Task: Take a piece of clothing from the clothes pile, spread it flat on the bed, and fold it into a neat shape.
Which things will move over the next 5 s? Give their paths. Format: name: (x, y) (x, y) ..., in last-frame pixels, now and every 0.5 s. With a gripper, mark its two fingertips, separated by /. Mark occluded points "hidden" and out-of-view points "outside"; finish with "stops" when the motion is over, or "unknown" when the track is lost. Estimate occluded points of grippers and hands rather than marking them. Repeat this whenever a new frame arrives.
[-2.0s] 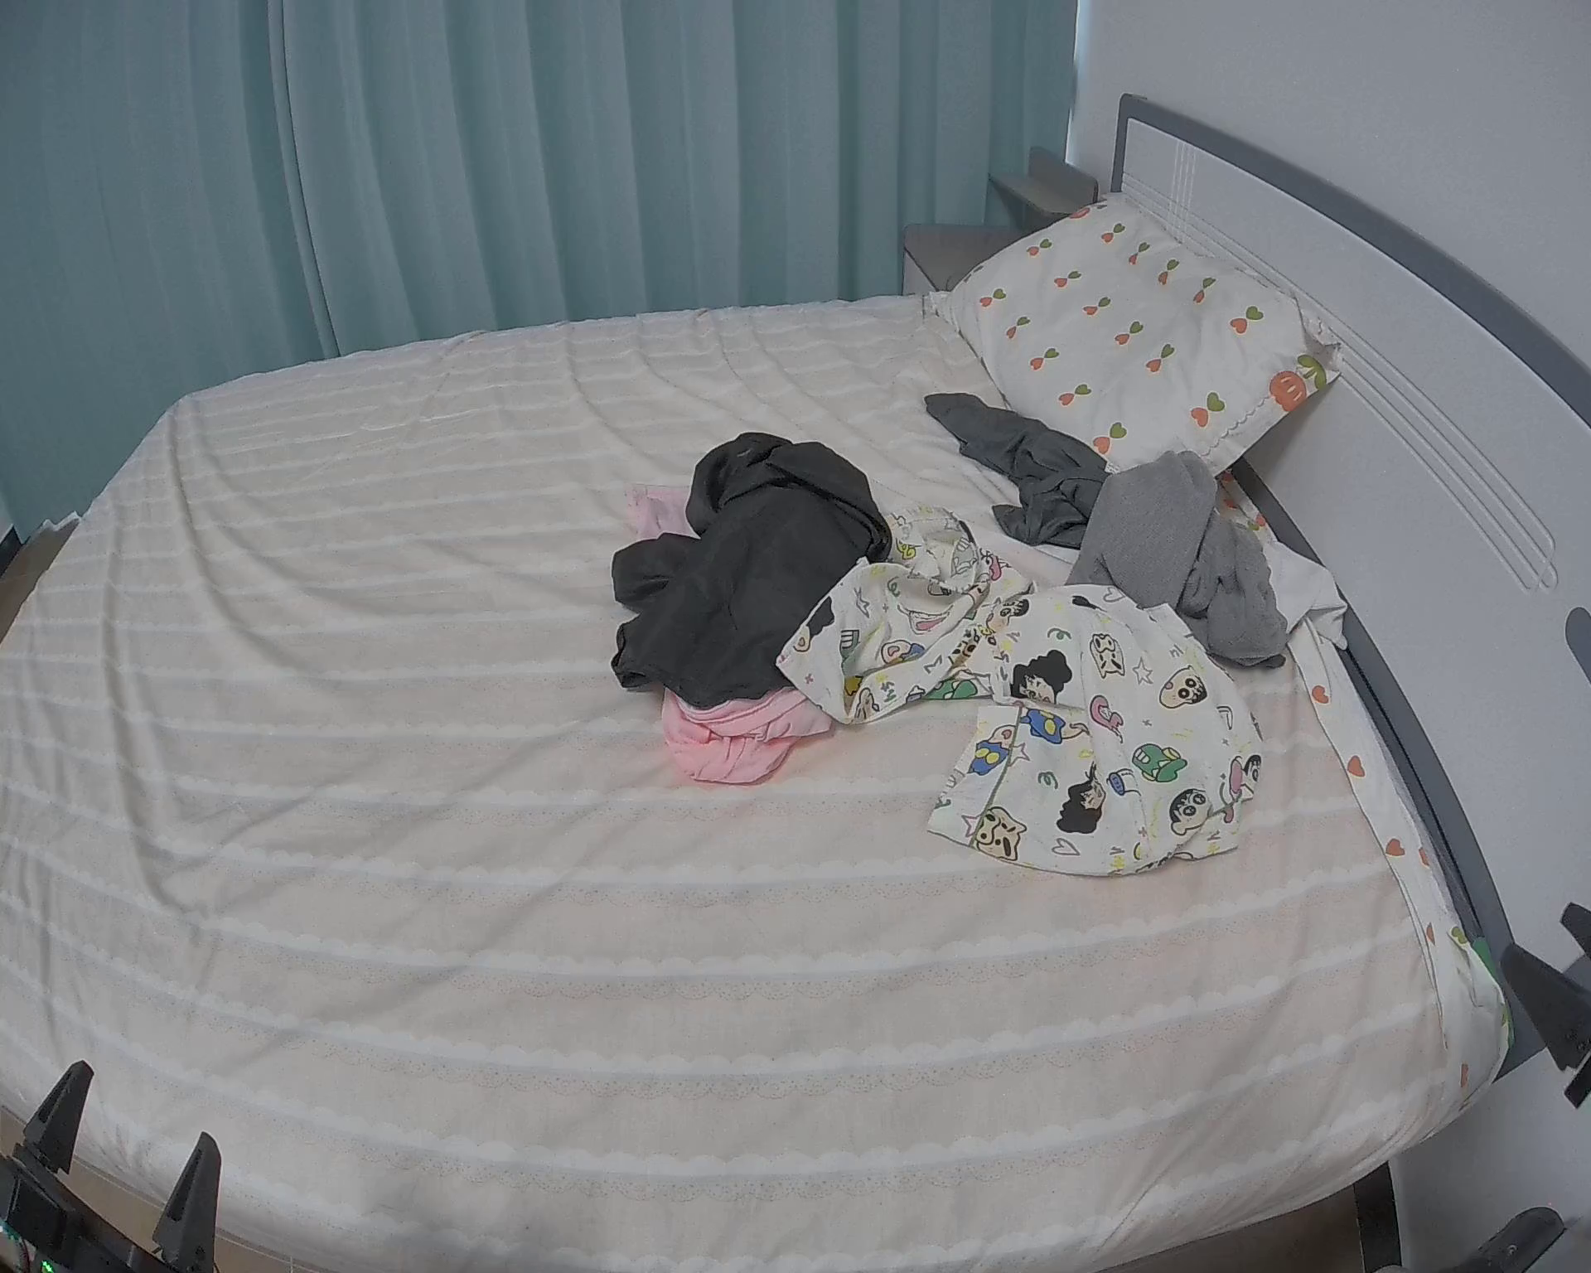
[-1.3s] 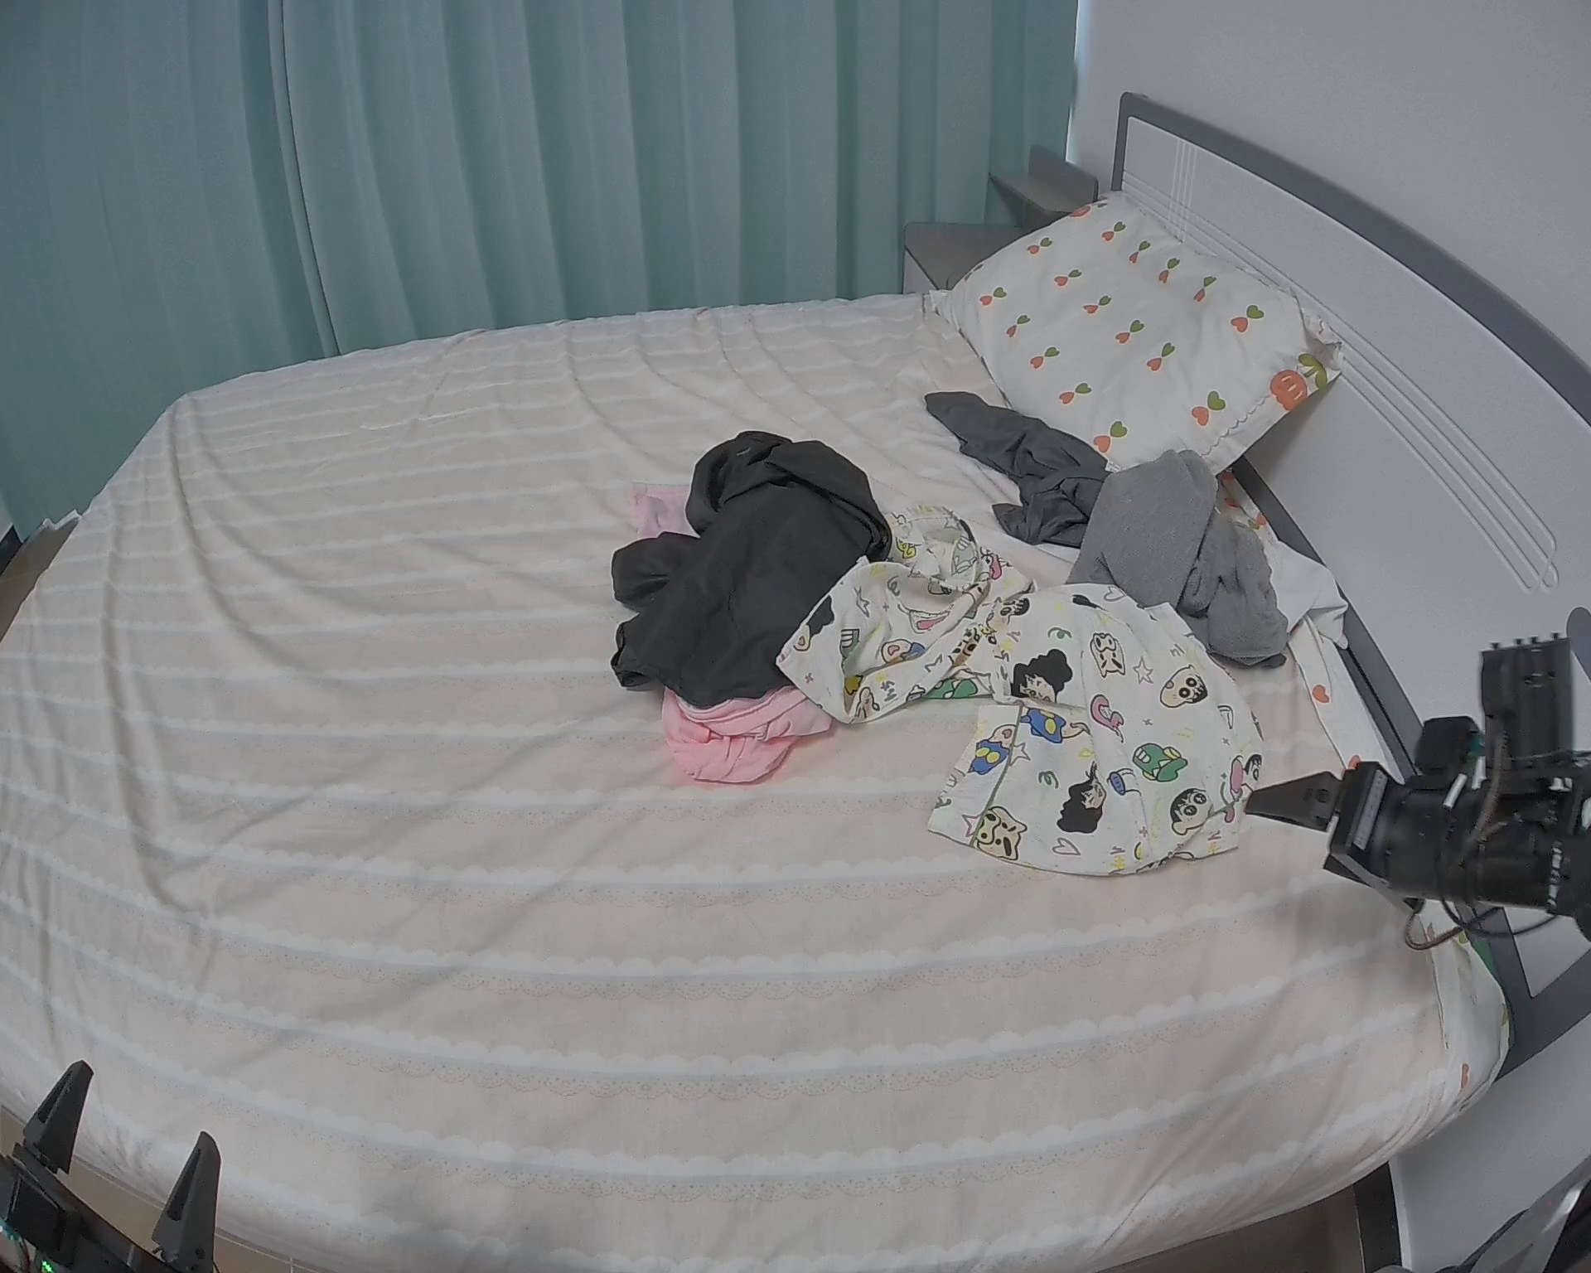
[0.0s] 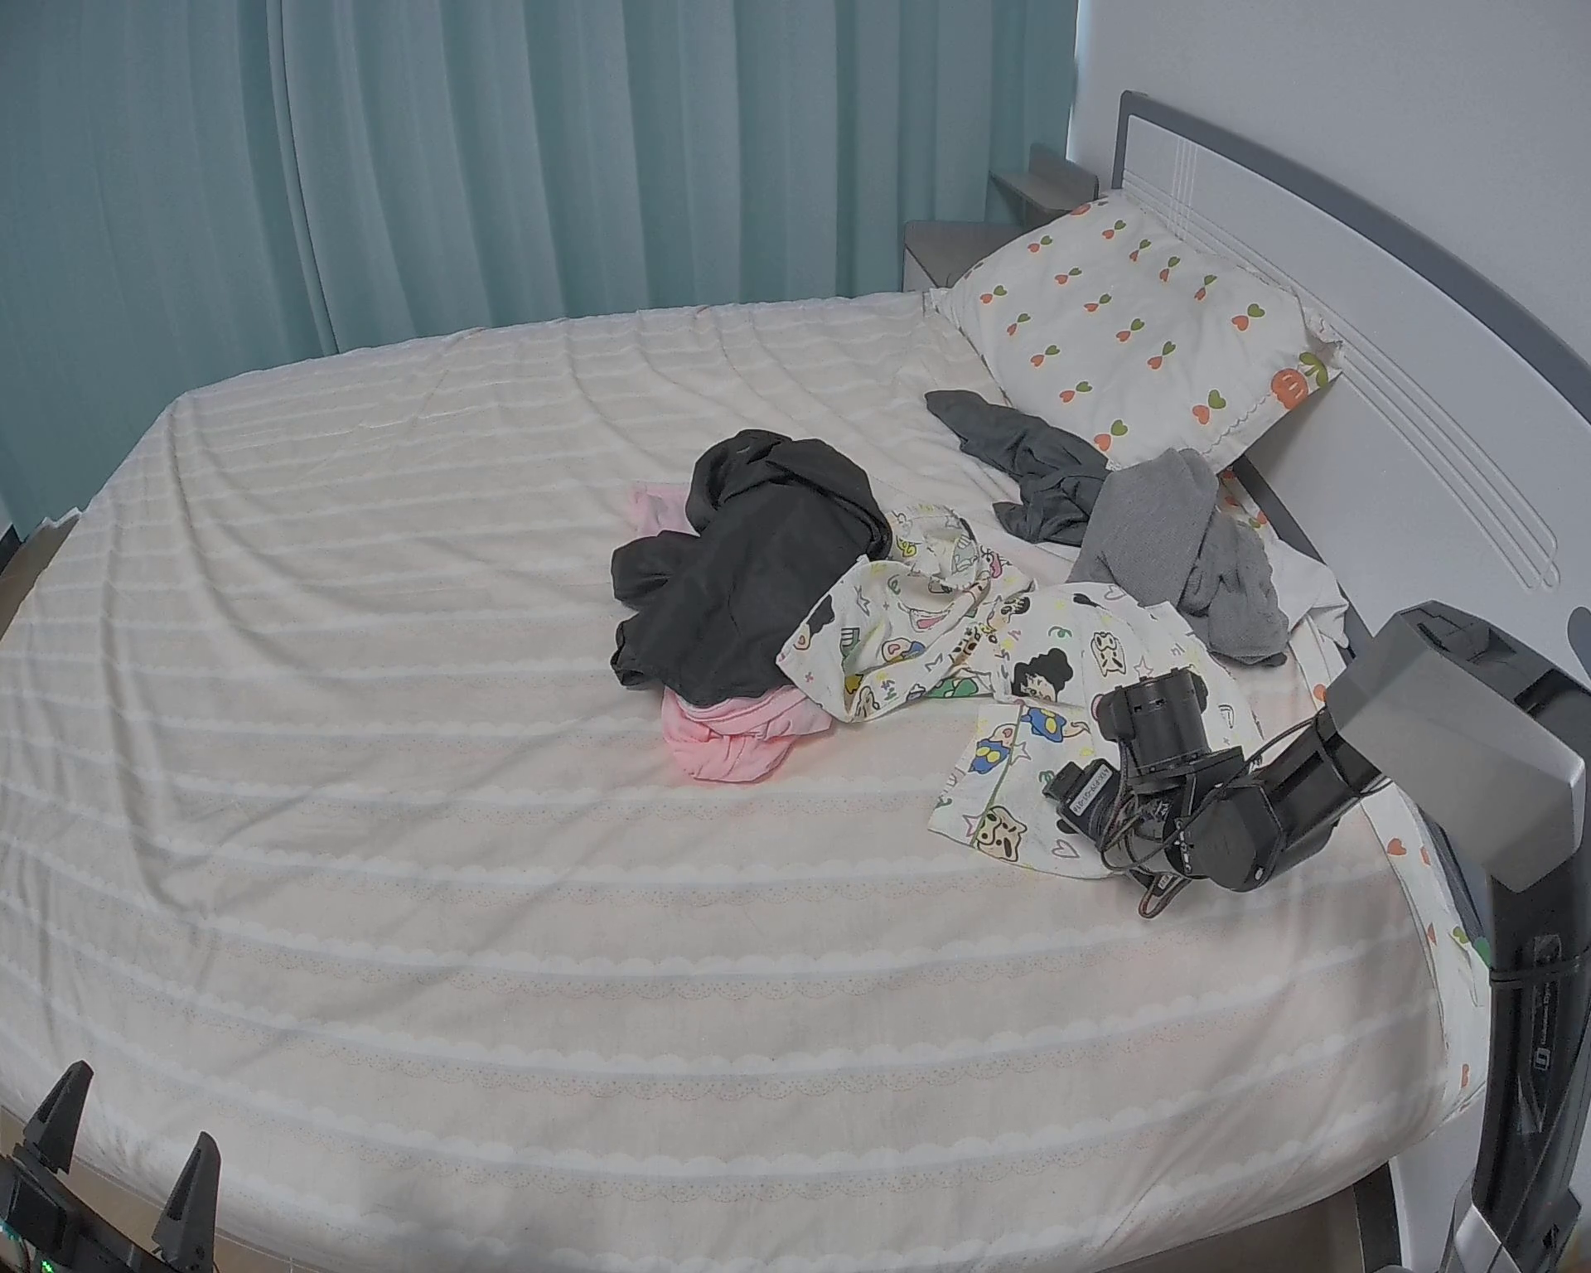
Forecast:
white cartoon-print pajama shirt: (1039, 694) (1039, 700) (1035, 713) (1050, 706) (1122, 648) (1162, 600) (1160, 560) (1166, 552) (1176, 554) (1196, 551) (1215, 535)
robot's left gripper: (89, 1068)/(205, 1136) (89, 1068)/(205, 1136) (89, 1068)/(205, 1136) (83, 1062)/(197, 1129) (88, 923)/(180, 1034) (430, 908)/(527, 1014) (656, 799)/(813, 838) (793, 729)/(970, 739) (849, 588)/(1029, 559) (905, 635)/(1086, 621) (886, 752)/(1046, 762)
robot's right gripper: (1052, 790)/(1129, 859) (1080, 832)/(1085, 835) (1089, 858)/(1093, 863) (1175, 718)/(1178, 724) (1250, 430)/(1250, 438) (1254, 173)/(1253, 184) (1212, 104)/(1211, 118) (1218, 92)/(1216, 107) (1222, 99)/(1221, 115) (1232, 92)/(1230, 108) (1279, 44)/(1277, 61)

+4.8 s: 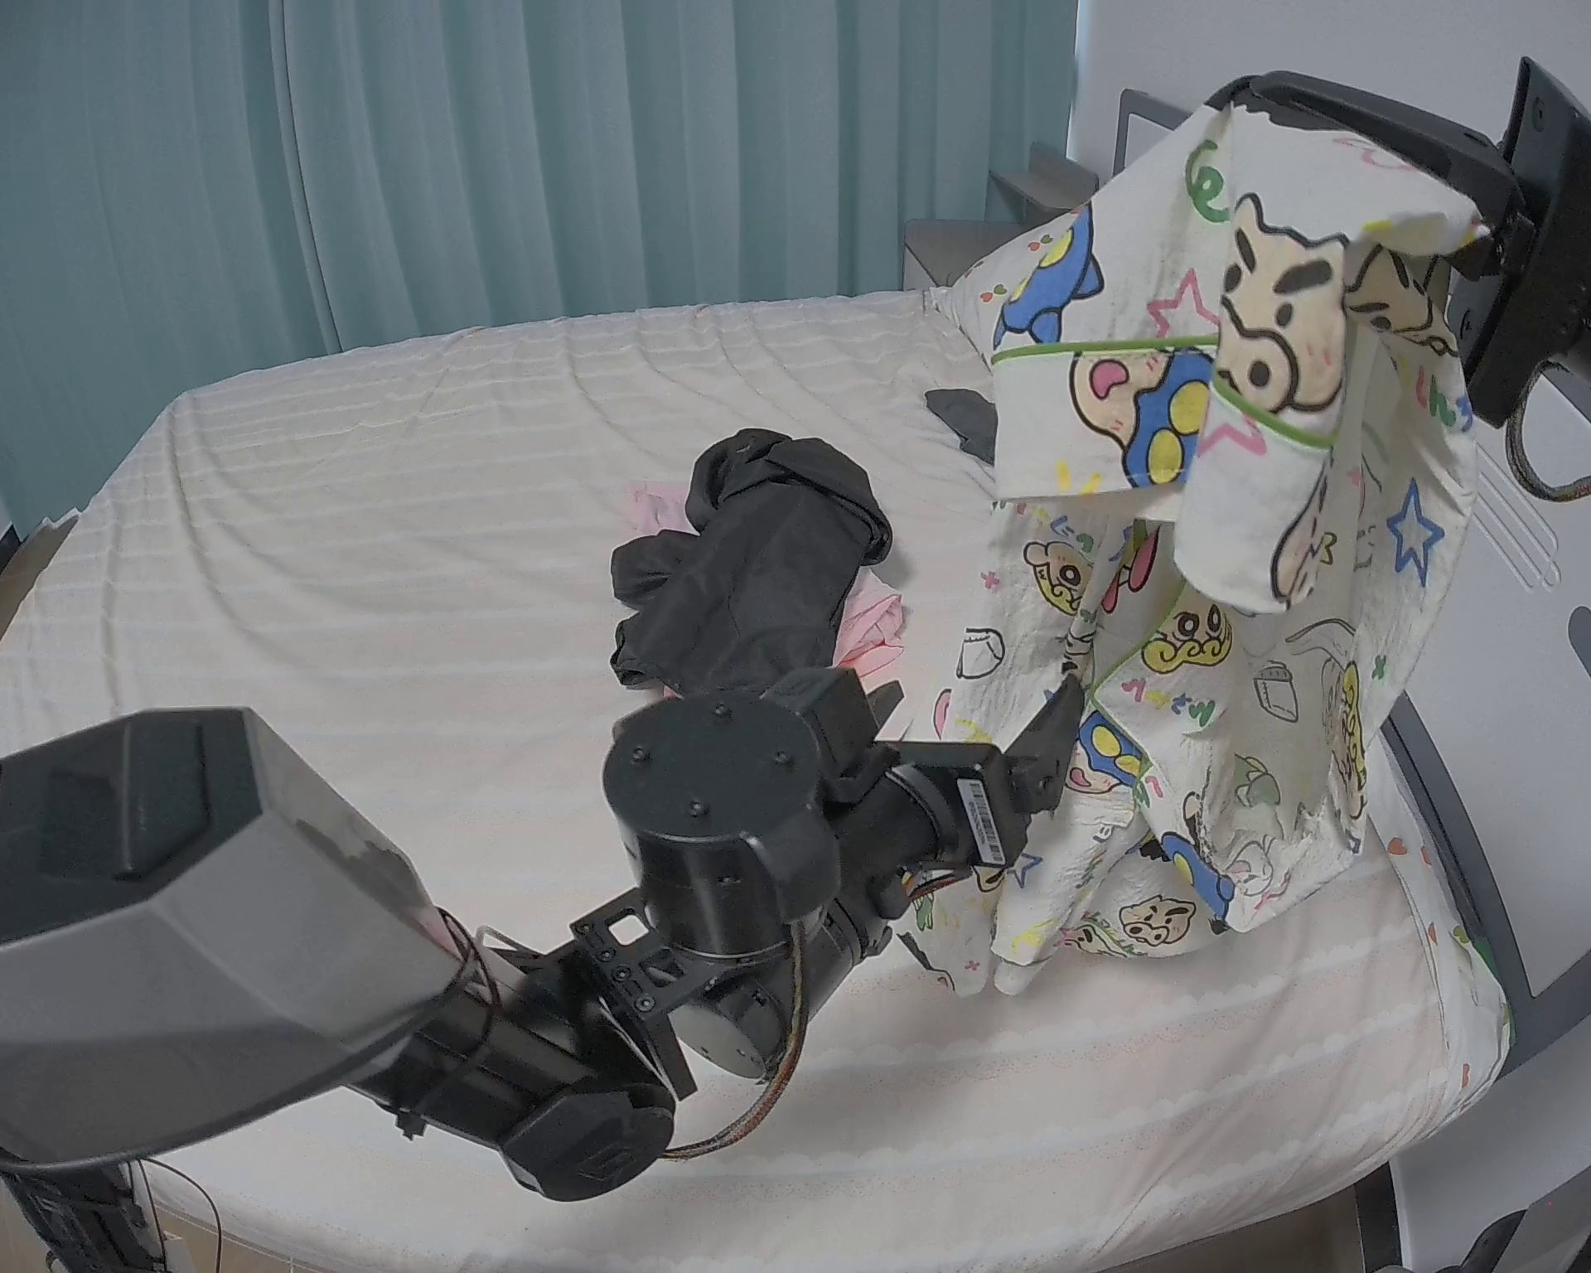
white cartoon-print pajama shirt: (1208, 542) (1225, 525) (1224, 530) (1200, 612) (1156, 696) (1145, 744) (1211, 755) (1253, 768) (1242, 775) (1148, 798) (1038, 748)
robot's left gripper: (893, 705)/(1060, 701) (859, 753)/(1013, 768) (916, 794)/(925, 795) (838, 844)/(846, 845) (780, 833)/(788, 833) (743, 935)/(751, 935) (733, 953)/(874, 961) (807, 957)/(946, 969) (874, 988)/(880, 989) (681, 799)/(687, 798) (453, 537)/(458, 534)
robot's right gripper: (1258, 68)/(1256, 84) (1296, 26)/(1293, 43) (1308, 40)/(1306, 56) (1350, 132)/(1348, 146) (1361, 250)/(1360, 262) (1388, 293)/(1386, 305) (1429, 318)/(1425, 333) (1453, 311)/(1446, 327) (1460, 308)/(1454, 324) (1467, 415)/(1462, 427) (1466, 495)/(1462, 504)

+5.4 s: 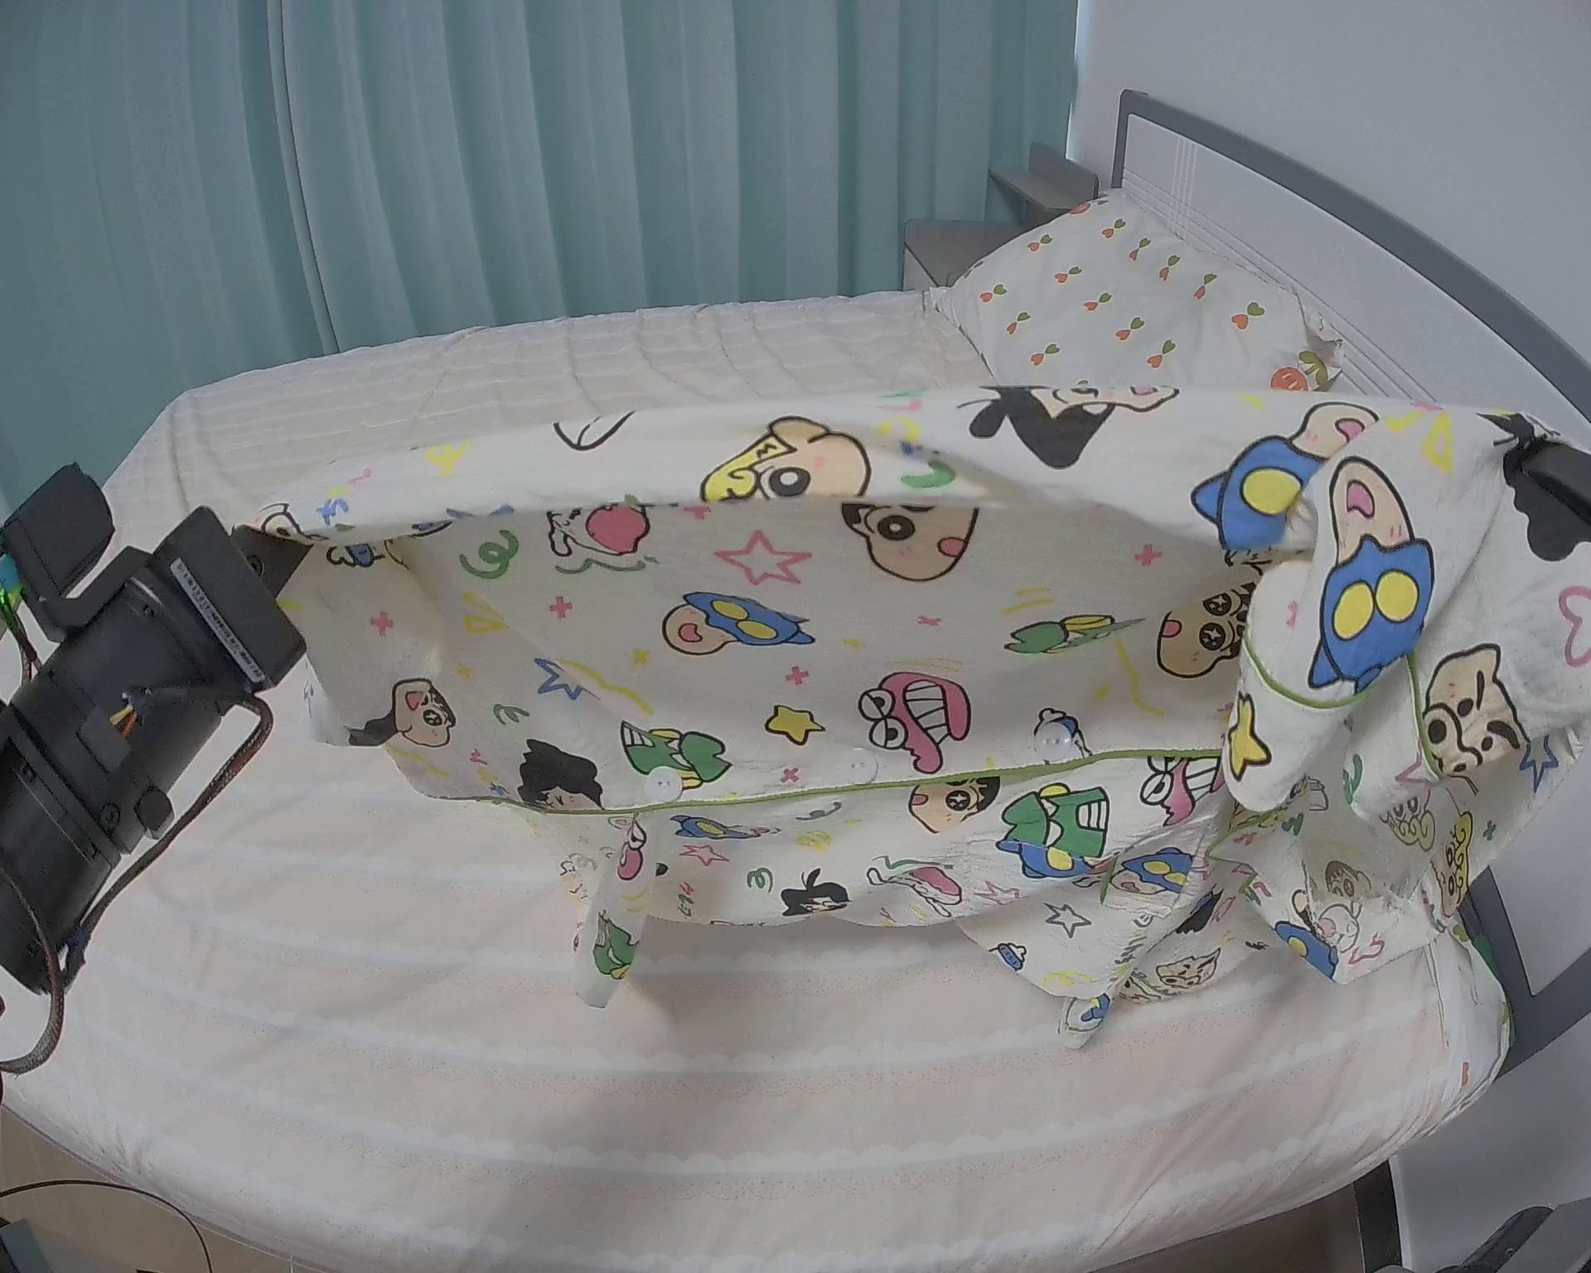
white cartoon-print pajama shirt: (950, 686) (935, 711) (922, 714) (910, 716) (900, 736) (889, 737) (875, 726) (871, 759) (880, 799) (893, 844) (903, 890)
robot's left gripper: (332, 490)/(337, 486) (301, 526)/(305, 523) (273, 524)/(278, 521) (264, 531)/(268, 528) (262, 531)/(266, 528) (252, 524)/(257, 521) (228, 504)/(232, 501) (223, 509)/(227, 506) (204, 505)/(208, 502) (231, 639)/(235, 637) (303, 675)/(308, 673)
robot's right gripper: (1532, 446)/(1526, 454) (1554, 456)/(1548, 464) (1560, 463)/(1553, 471) (1552, 472)/(1545, 480) (1548, 467)/(1540, 475) (1517, 476)/(1510, 484) (1486, 500)/(1478, 508) (1494, 552)/(1487, 559) (1556, 585)/(1547, 591) (1543, 614)/(1535, 619) (1402, 707)/(1398, 711)

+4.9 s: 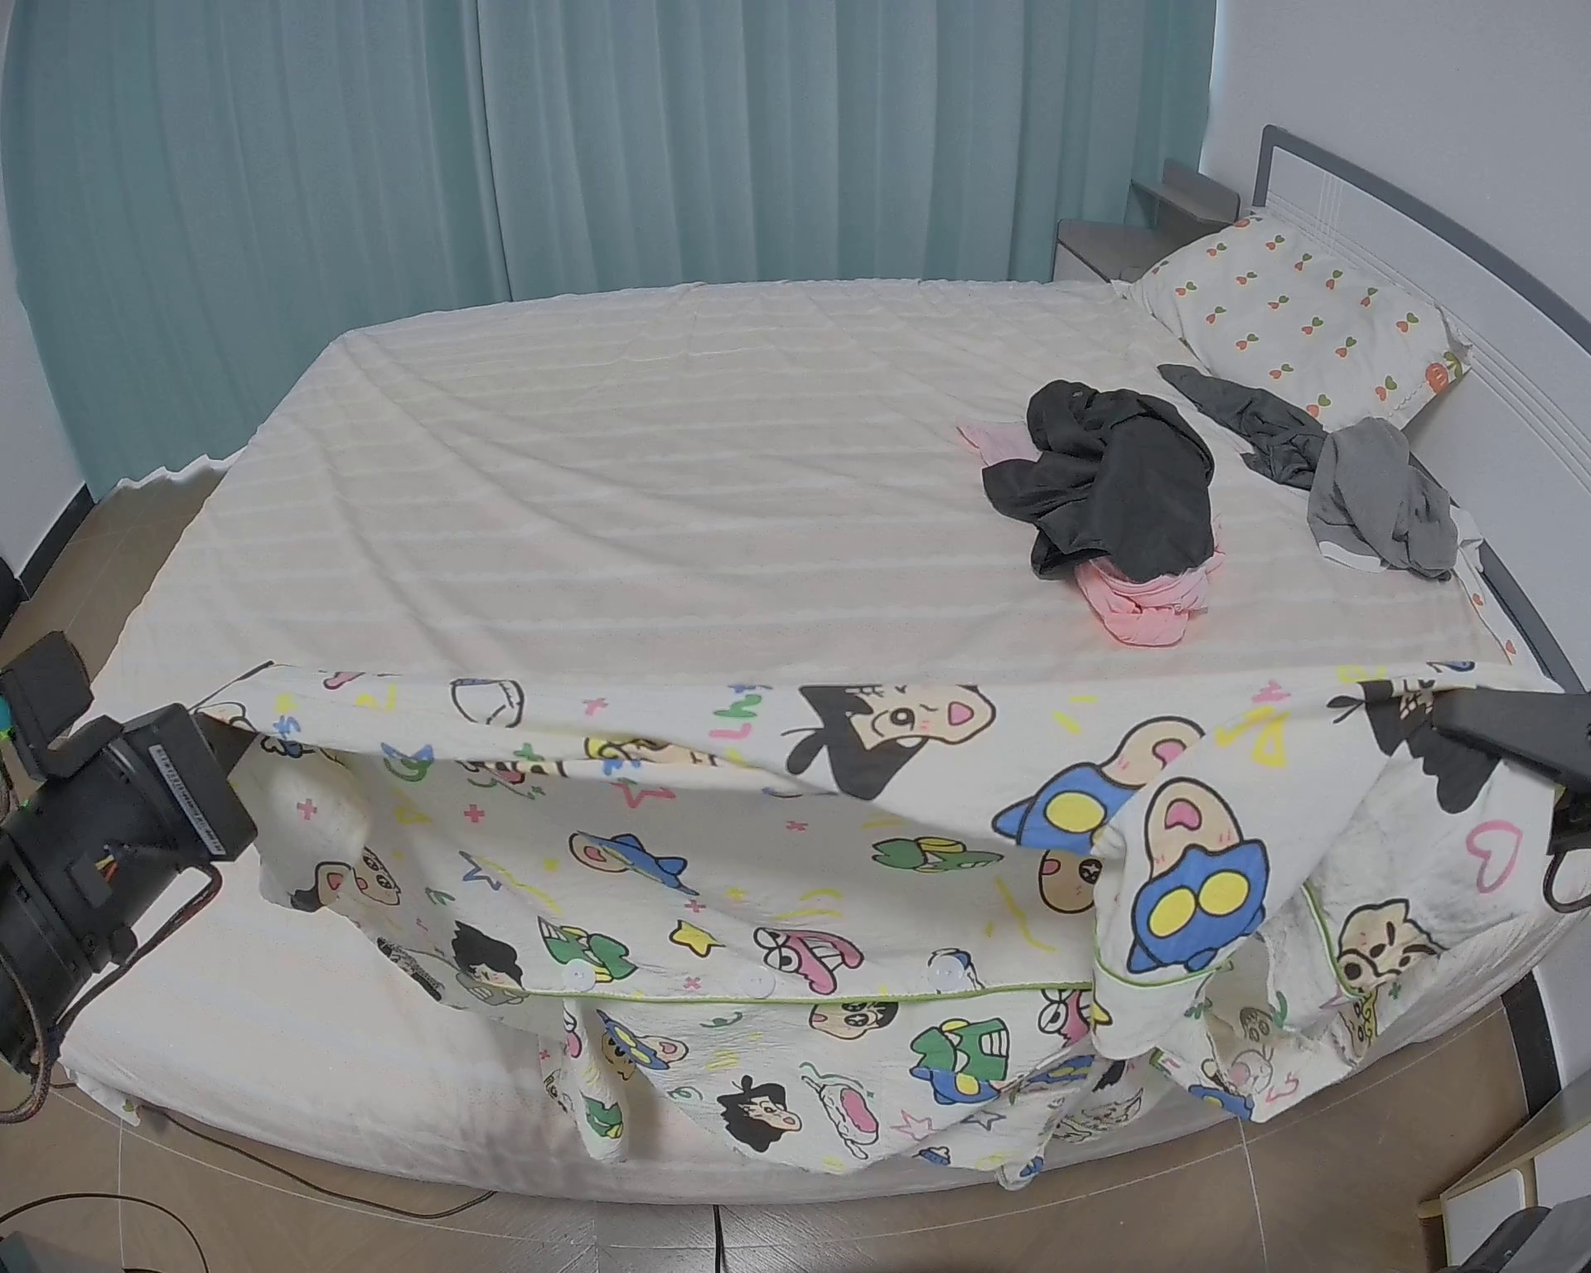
white cartoon-print pajama shirt: (905, 890) (895, 890) (895, 907) (891, 916) (890, 924) stops
robot's left gripper: (278, 677)/(282, 675) (420, 633)/(425, 631) (542, 622)/(547, 620) (586, 648)/(596, 644) (535, 659)/(632, 612) (460, 656)/(546, 605) (455, 731)/(539, 676) (490, 876)/(583, 813) (540, 993)/(636, 922) (578, 1077)/(671, 997) (594, 1075)/(681, 997)
robot's right gripper: (1429, 699)/(1424, 703) (1302, 682)/(1301, 686) (1180, 646)/(1181, 650) (1138, 632)/(1142, 639) (1124, 583)/(1148, 671) (1165, 598)/(1185, 684) (1191, 606)/(1203, 698) (1196, 647)/(1217, 735) (1206, 677)/(1230, 770) (1268, 654)/(1279, 748) (1270, 680)/(1280, 774)

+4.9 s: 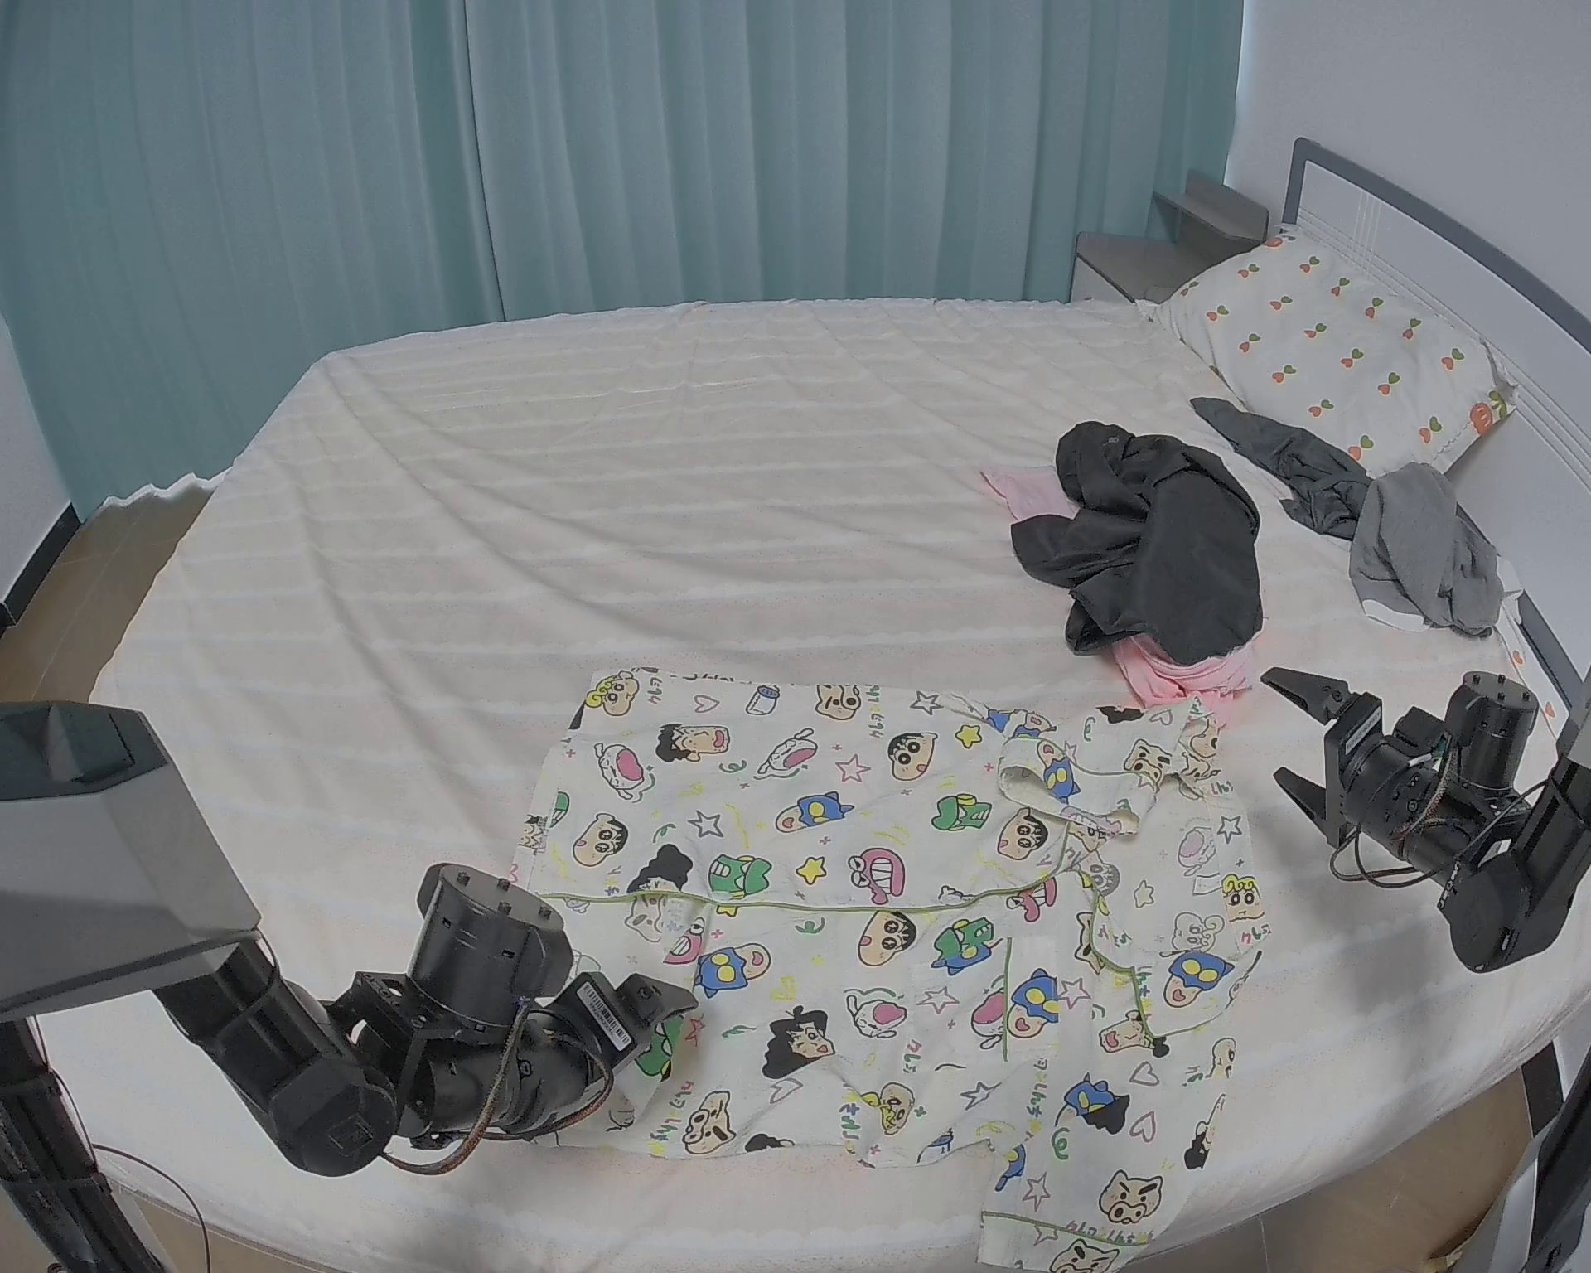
robot's left gripper: (593, 1083)/(685, 1002) (616, 1031)/(620, 1027) (557, 956)/(560, 952) (518, 901)/(521, 897) (495, 922)/(502, 916) (458, 958)/(524, 875) (422, 974)/(466, 870) (419, 984)/(451, 871) (420, 994)/(452, 881) (418, 1001)/(451, 889) (417, 1007)/(451, 895)
robot's right gripper: (1270, 679)/(1280, 773) (1276, 669)/(1283, 761) (1273, 676)/(1280, 768) (1272, 677)/(1280, 769) (1274, 674)/(1281, 765) (1189, 698)/(1205, 790) (1079, 713)/(1117, 798) (1062, 751)/(1112, 829) (1049, 774)/(1107, 846) (1036, 692)/(1094, 762) (1046, 661)/(1105, 725)

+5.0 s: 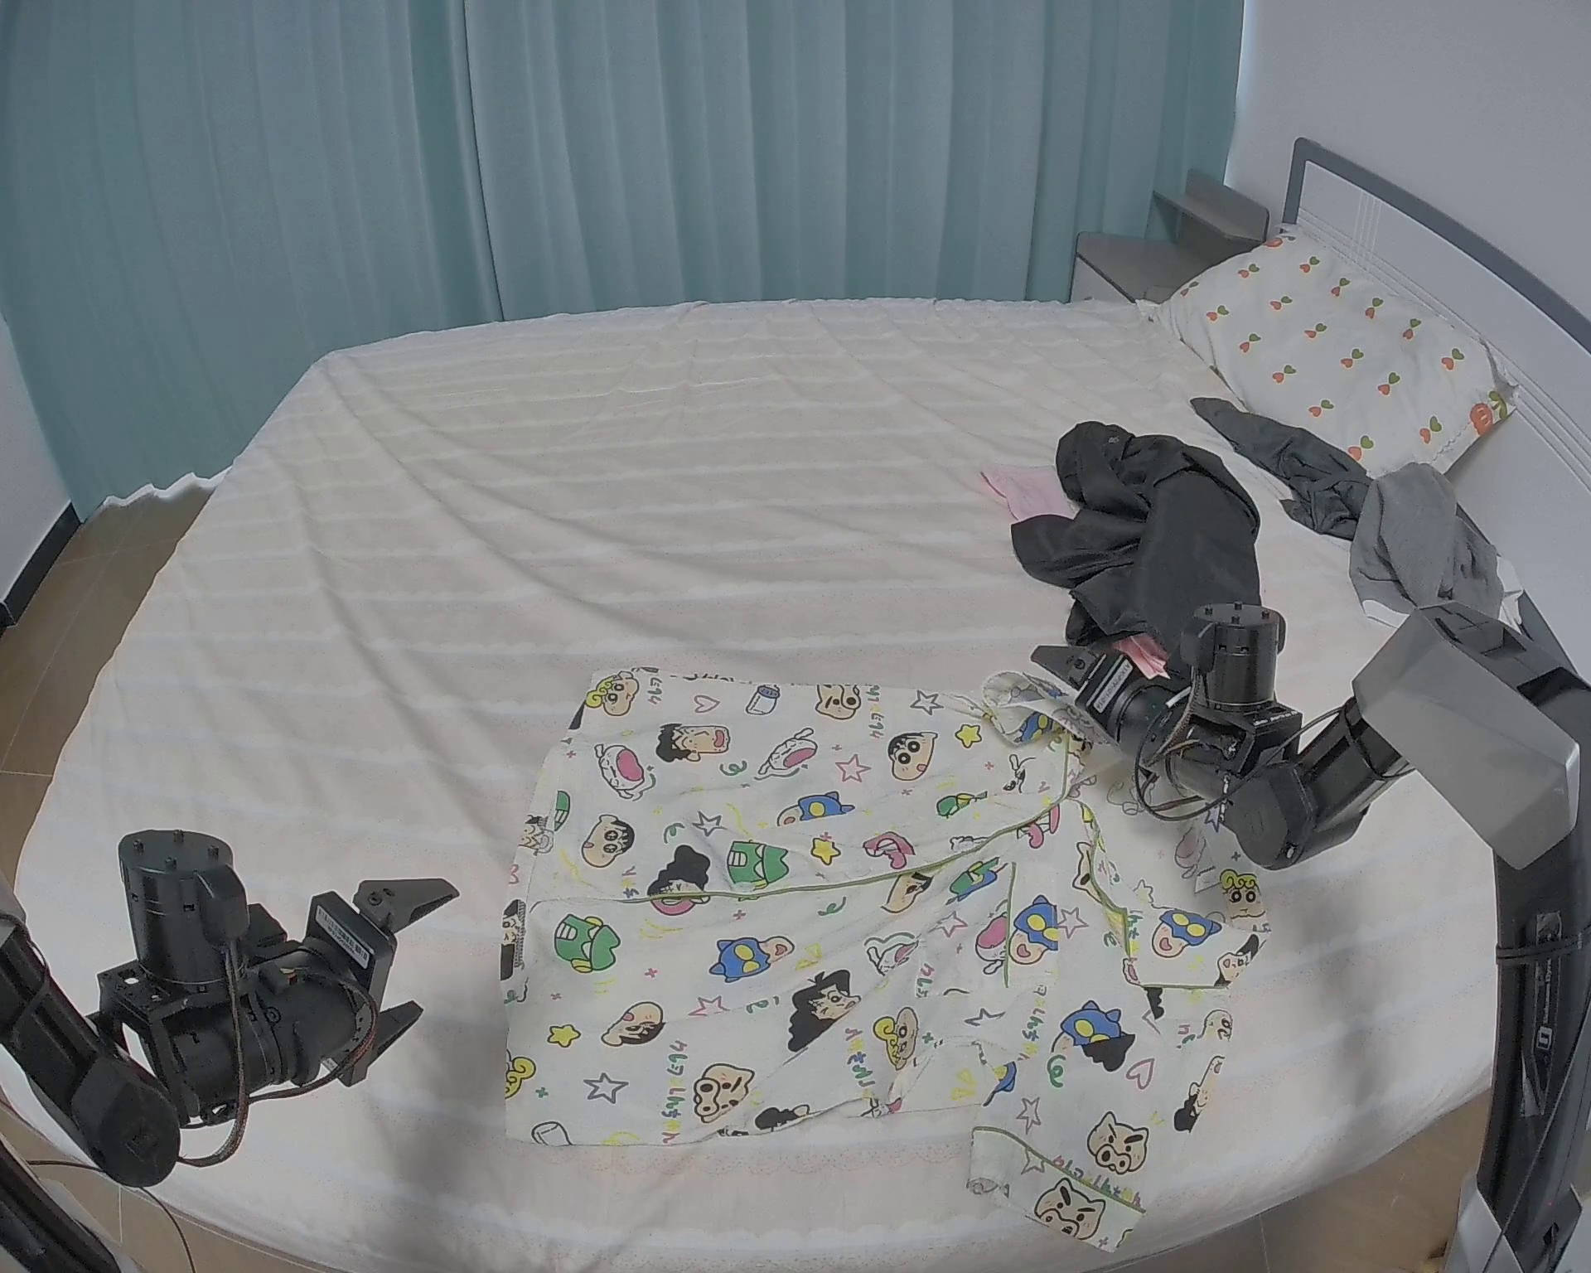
robot's right gripper: (1046, 661)/(1105, 725) (1057, 701)/(1116, 768) (1084, 760)/(1086, 762) (1115, 756)/(1118, 759) (1102, 742)/(1167, 795) (1087, 741)/(1119, 771) (1105, 752)/(1108, 755) (1093, 610)/(1095, 613) (1087, 517)/(1135, 591) (1138, 611)/(1184, 686) (1242, 765)/(1284, 818)

